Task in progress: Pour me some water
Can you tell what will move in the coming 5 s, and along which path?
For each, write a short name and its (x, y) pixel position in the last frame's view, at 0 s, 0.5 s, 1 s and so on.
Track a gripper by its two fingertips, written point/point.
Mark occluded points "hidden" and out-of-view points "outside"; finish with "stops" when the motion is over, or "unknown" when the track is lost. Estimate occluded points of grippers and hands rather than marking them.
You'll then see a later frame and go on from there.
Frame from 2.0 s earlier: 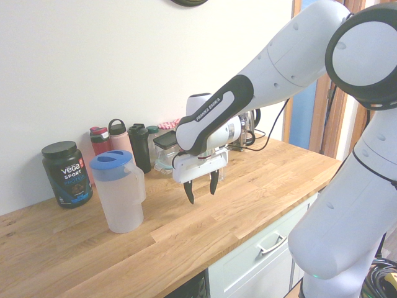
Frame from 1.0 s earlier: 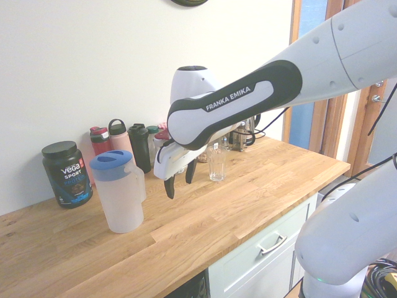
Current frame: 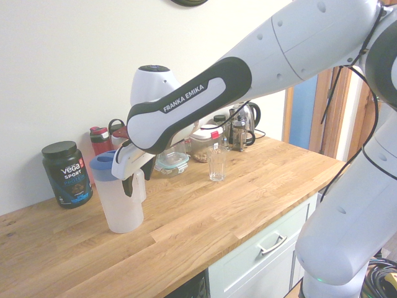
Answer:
translucent pitcher with blue lid: (118, 191) (118, 191) (118, 191) (120, 191) (131, 185) (181, 174) (231, 164) (264, 154) (262, 148) (261, 141) (257, 139)
white gripper with black fingers: (130, 197)/(148, 180) (127, 192)/(145, 176) (131, 188)/(140, 179) (134, 185)/(138, 181) (146, 177)/(150, 173) (197, 166)/(201, 162) (248, 155)/(252, 151) (280, 145)/(284, 141) (277, 137)/(279, 134) (273, 129)/(275, 126) (265, 125)/(267, 123)

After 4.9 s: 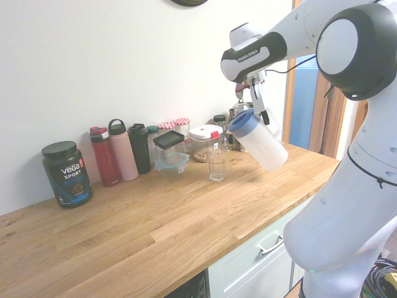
translucent pitcher with blue lid: (258, 139) (248, 139) (249, 136) (251, 135) (252, 133) (250, 133) (248, 141) (246, 150) (228, 154) (197, 158) (166, 167)
white gripper with black fingers: (267, 125)/(269, 122) (254, 126)/(257, 124) (251, 122)/(254, 120) (253, 119)/(255, 118) (255, 119)/(258, 117) (258, 120)/(261, 118) (260, 131)/(263, 128) (262, 141)/(266, 138) (246, 149)/(251, 145) (214, 155)/(219, 152) (183, 165)/(187, 161)

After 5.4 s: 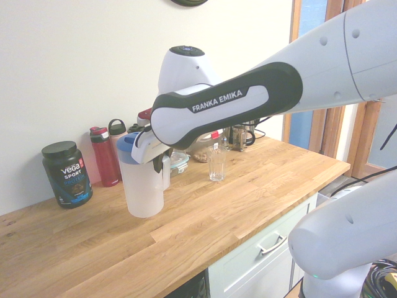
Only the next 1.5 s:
translucent pitcher with blue lid: (142, 174) (138, 181) (135, 186) (137, 186)
white gripper with black fingers: (158, 173)/(162, 169) (152, 180)/(156, 175) (147, 184)/(152, 178) (145, 183)/(155, 173)

